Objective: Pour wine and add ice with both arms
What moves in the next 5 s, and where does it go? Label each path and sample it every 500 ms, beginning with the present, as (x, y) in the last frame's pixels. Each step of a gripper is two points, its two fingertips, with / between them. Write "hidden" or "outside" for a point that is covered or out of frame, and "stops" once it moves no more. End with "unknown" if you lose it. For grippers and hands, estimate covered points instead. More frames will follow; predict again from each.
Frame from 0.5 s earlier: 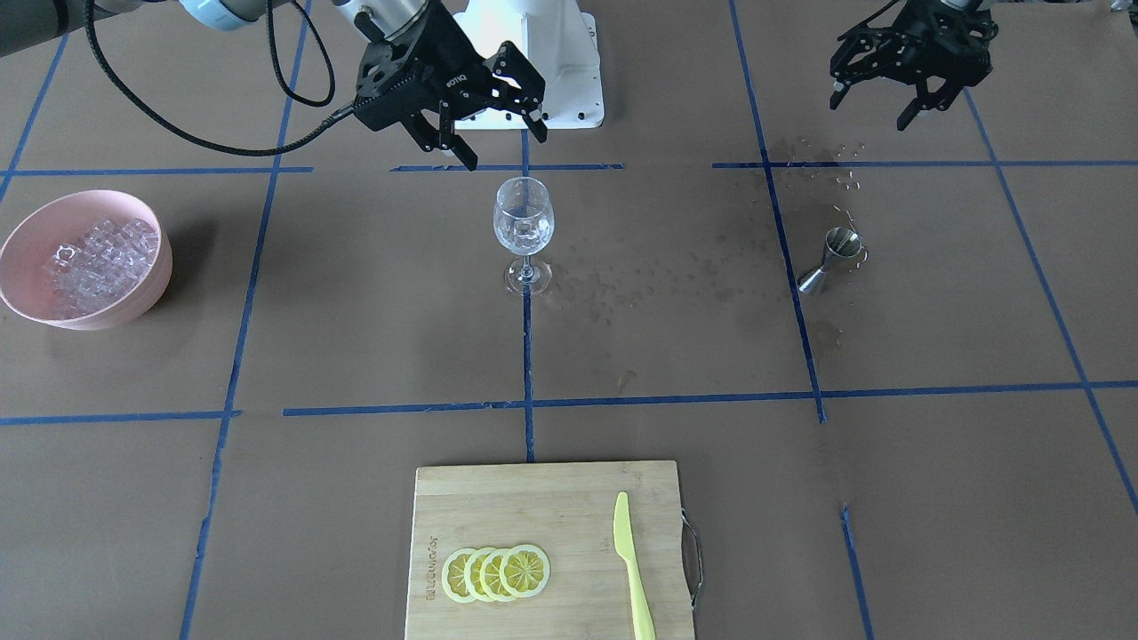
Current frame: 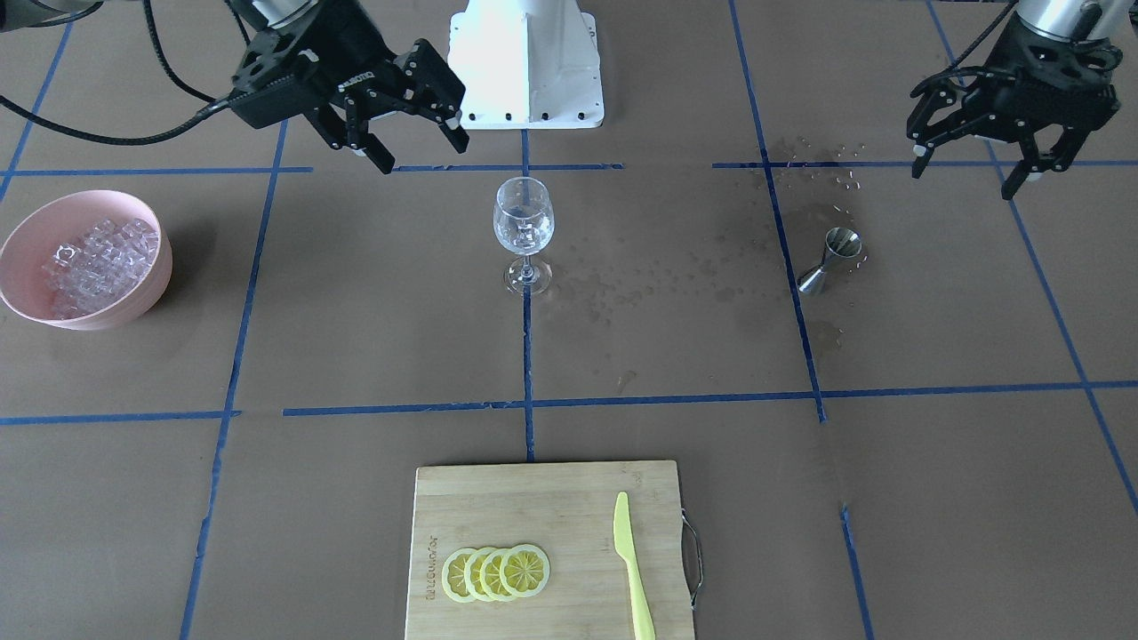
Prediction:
robot's left gripper: (1004, 194)/(921, 175) outside/(1045, 243) outside/(1136, 271) outside outside outside stops
robot's right gripper: (462, 151)/(394, 171) (312, 227)/(231, 239) (91, 291)/outside outside outside outside outside outside outside stops

